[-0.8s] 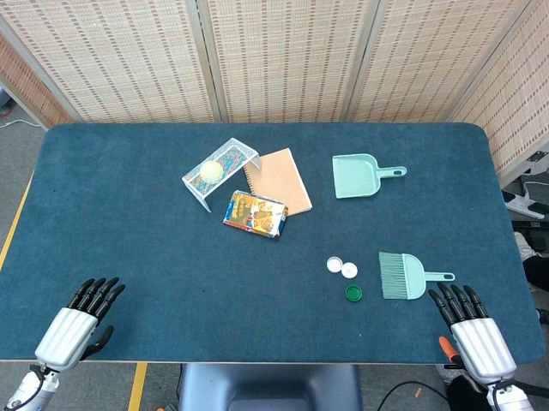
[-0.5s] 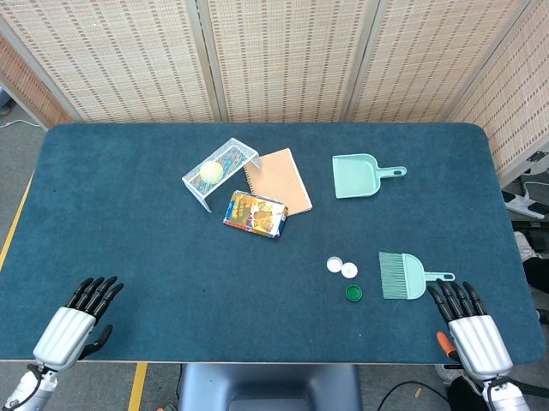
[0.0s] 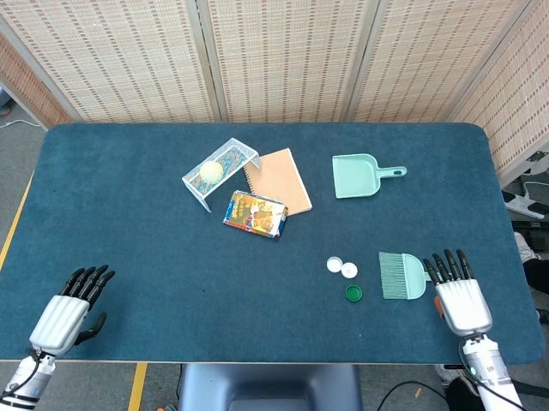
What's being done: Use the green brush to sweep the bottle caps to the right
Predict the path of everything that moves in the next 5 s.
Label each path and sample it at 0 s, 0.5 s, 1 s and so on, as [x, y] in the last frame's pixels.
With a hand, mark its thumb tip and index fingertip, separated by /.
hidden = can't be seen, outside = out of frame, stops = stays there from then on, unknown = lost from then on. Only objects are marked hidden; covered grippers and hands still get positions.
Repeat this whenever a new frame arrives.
mint green hand brush: [409, 276] [409, 276] [409, 276] [409, 276] [409, 277] [407, 273] [395, 273] [360, 274] [320, 272] [331, 263] [360, 257]
right robot hand: [437, 296]/[425, 260] [441, 285]/[435, 261] [437, 281]/[431, 261] [435, 281]/[431, 264] [434, 281]/[430, 266] [433, 277]/[429, 262] [424, 273]/[417, 258] [388, 268]/[377, 256] [347, 264]/[349, 257] [356, 257]/[362, 252] [385, 252]/[390, 249]

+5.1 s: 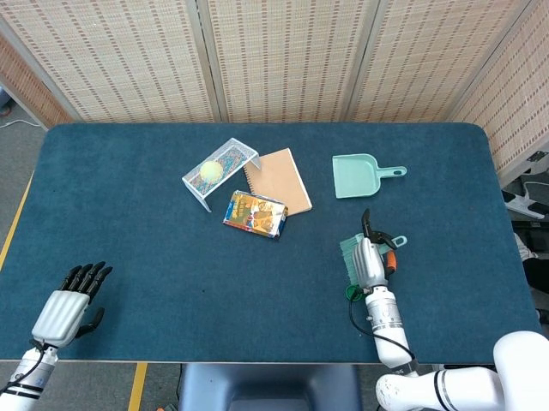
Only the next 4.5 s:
mint green hand brush: [366, 256] [404, 254] [435, 253] [388, 259] [352, 276] [364, 279] [398, 274] [437, 270] [408, 270] [360, 287]
green bottle cap: [353, 293] [353, 293] [353, 293] [353, 293] hidden hidden hidden hidden hidden [437, 282]
right robot hand: [391, 252]/[395, 248] [429, 250]/[433, 247] [460, 251]/[466, 249] [423, 257]/[412, 247] [384, 270]/[385, 264] [392, 272]/[399, 269] [427, 267]/[435, 265] [466, 266]/[475, 263] [437, 265]/[431, 256] [385, 281]/[375, 271]

